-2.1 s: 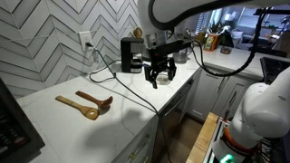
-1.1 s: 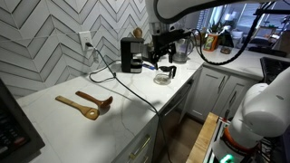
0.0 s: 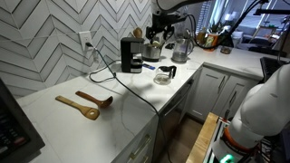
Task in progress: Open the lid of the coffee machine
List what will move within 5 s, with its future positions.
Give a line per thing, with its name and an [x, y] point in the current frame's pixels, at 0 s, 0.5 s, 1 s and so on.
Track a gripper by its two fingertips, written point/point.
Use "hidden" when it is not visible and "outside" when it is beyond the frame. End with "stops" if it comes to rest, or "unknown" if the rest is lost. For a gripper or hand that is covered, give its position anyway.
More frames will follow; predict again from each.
gripper: [164, 39]/[152, 43] [166, 37]/[154, 38] [161, 37]/[151, 33] [160, 38]/[150, 33] [162, 37]/[152, 31] [158, 40]/[149, 33] [151, 43]/[142, 35] [148, 43]/[139, 35] [147, 42]/[139, 35] [145, 42]/[137, 34] [144, 41]/[136, 32]

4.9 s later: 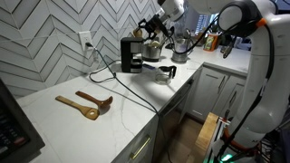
black coffee machine lid: [132, 39] [132, 37] [131, 34] [128, 31] [125, 29] [122, 28] [121, 28] stops
gripper: [144, 41]/[136, 33] [142, 37]/[134, 28] [136, 34]/[128, 25] [130, 32]/[122, 24] [126, 29]/[118, 22] [122, 27]/[114, 20] [120, 25]/[113, 18] [118, 22]/[110, 15] [118, 18]/[111, 10] [122, 14]/[114, 5] [133, 16]/[123, 11]

